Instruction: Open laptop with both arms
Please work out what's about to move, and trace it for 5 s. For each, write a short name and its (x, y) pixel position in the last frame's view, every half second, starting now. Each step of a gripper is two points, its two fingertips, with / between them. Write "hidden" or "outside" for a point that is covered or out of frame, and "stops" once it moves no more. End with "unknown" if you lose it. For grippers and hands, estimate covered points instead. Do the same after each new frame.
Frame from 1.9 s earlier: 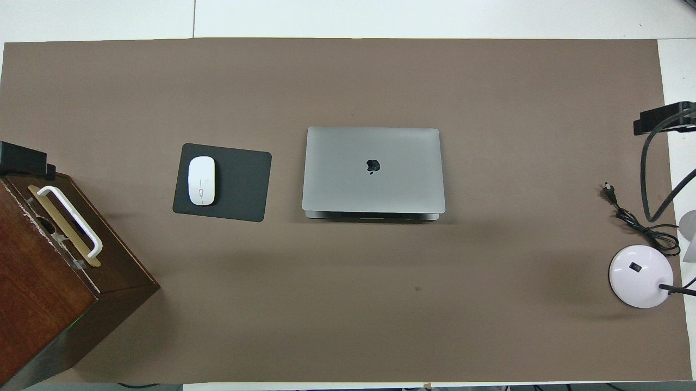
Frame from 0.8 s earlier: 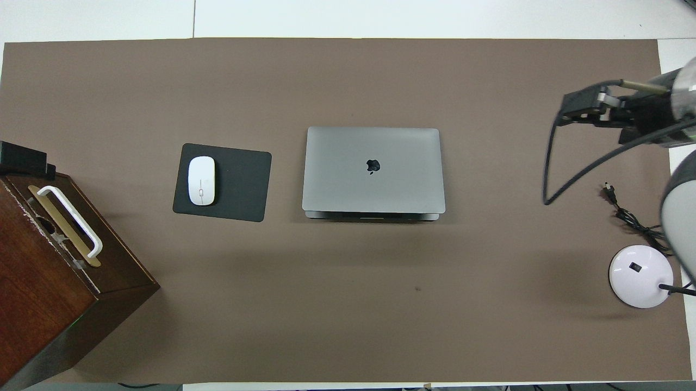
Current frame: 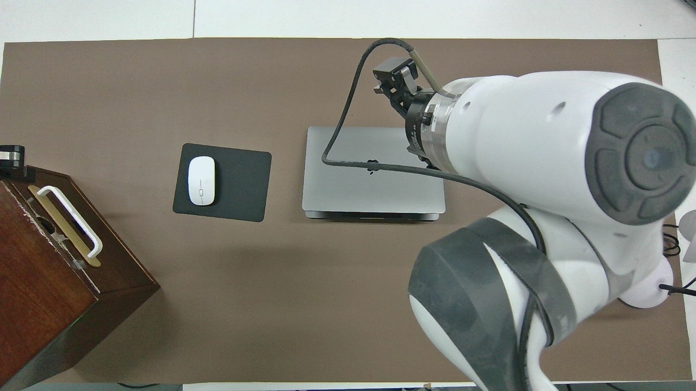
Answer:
robot's left gripper: (27, 175)/(25, 176) (34, 160)/(33, 160) (85, 142)/(84, 142) (135, 161)/(135, 161) (178, 175)/(177, 175) (217, 192)/(216, 192) (251, 204)/(250, 204) (265, 215)/(264, 215) (279, 218)/(278, 218) (291, 220)/(291, 220) (297, 223)/(297, 223)
robot's right gripper: (414, 144)/(383, 90) (380, 138)/(359, 84) (371, 136)/(356, 88) (375, 132)/(362, 86) (379, 143)/(370, 100) (360, 199)/(353, 155) (358, 216)/(351, 173) (360, 217)/(354, 176) (359, 216)/(354, 177) (357, 215)/(353, 178) (360, 219)/(355, 184)

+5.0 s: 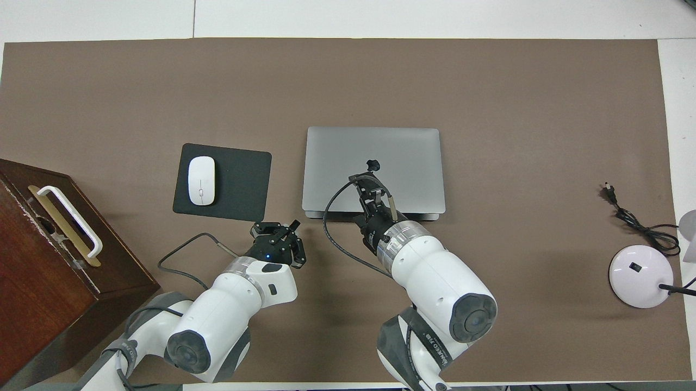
robot's left gripper: (297, 224)/(297, 223) (300, 218)/(300, 218) (305, 213)/(305, 212) (308, 210)/(308, 210) (310, 209)/(309, 209) stops
robot's right gripper: (359, 218)/(355, 182) (368, 221)/(362, 187) (373, 221)/(368, 188) (374, 221)/(368, 188) (374, 221)/(368, 188) (373, 220)/(367, 187) (373, 221)/(368, 188) (373, 217)/(367, 185) (375, 207)/(370, 174) (371, 201)/(366, 168) (368, 188)/(362, 153)

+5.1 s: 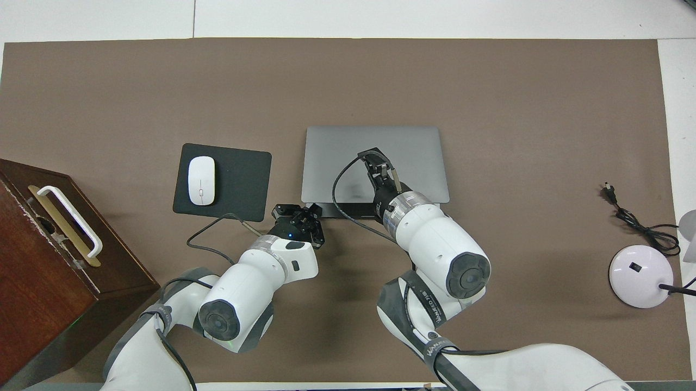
silver laptop: (374, 172) (375, 168) (375, 167) (375, 165) (375, 160) stops
robot's right gripper: (369, 184)/(363, 149) (369, 166)/(362, 128) (371, 143)/(364, 101) (378, 120)/(371, 76) (381, 108)/(372, 63) (388, 99)/(378, 50) (394, 102)/(381, 55) (421, 106)/(404, 59) (480, 114)/(456, 62) (586, 109)/(548, 63) (649, 95)/(599, 66)

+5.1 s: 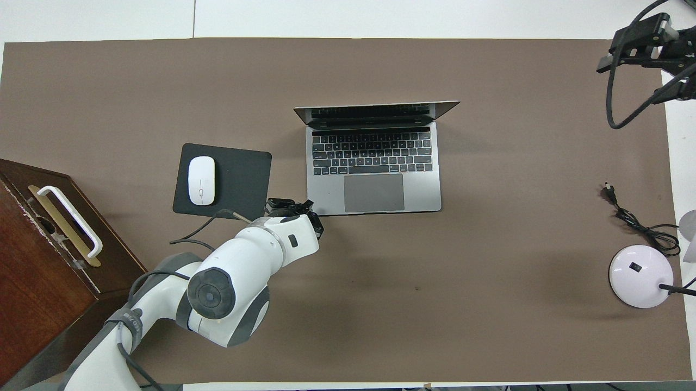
robot's left gripper: (308, 202)/(307, 202) (295, 192)/(295, 192) (237, 170)/(237, 170) (176, 155)/(176, 155) (102, 152)/(102, 152) (54, 156)/(27, 154) (53, 161)/outside (42, 172)/outside stops
robot's right gripper: (657, 94)/(605, 66) outside/(661, 69) outside/(648, 93) (695, 125)/(639, 111) (686, 133)/(631, 120) (684, 133)/(630, 121) (682, 133)/(628, 121) (687, 148)/(631, 136) outside/(649, 148) stops

